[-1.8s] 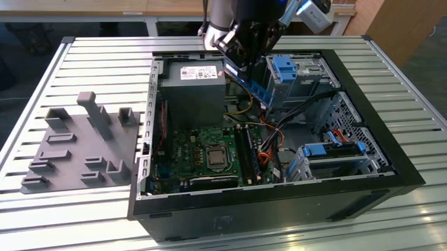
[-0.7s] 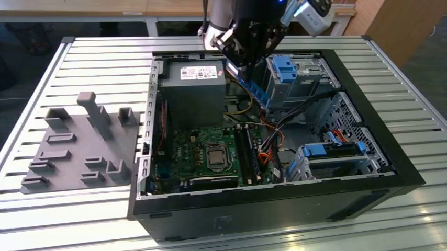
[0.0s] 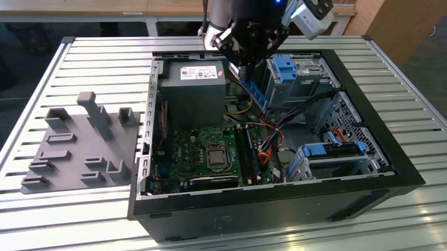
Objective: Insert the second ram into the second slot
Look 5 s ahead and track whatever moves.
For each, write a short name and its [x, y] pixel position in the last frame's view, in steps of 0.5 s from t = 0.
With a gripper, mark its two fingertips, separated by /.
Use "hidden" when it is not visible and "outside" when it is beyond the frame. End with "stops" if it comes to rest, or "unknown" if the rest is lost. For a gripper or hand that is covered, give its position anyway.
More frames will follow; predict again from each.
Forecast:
blue RAM stick: [247, 85] [247, 86] [247, 88] [248, 89] [248, 89] [248, 89] [248, 90] [248, 90] [248, 93] [248, 96] [248, 98]
robot gripper: [243, 82]/[248, 79] [243, 83]/[248, 81] [243, 84]/[249, 82] [244, 86]/[249, 83] [244, 86]/[249, 84] [244, 86]/[249, 84] [244, 86]/[250, 84] [244, 86]/[250, 85] [244, 89]/[250, 87] [244, 91]/[251, 90] [244, 93]/[251, 92]

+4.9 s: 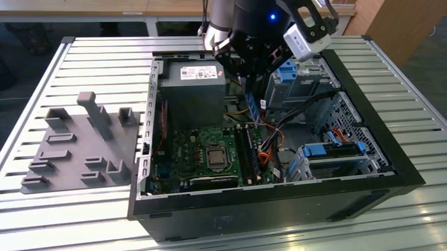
blue RAM stick: [248, 98] [248, 99] [248, 101] [248, 102] [248, 103] [248, 104] stops

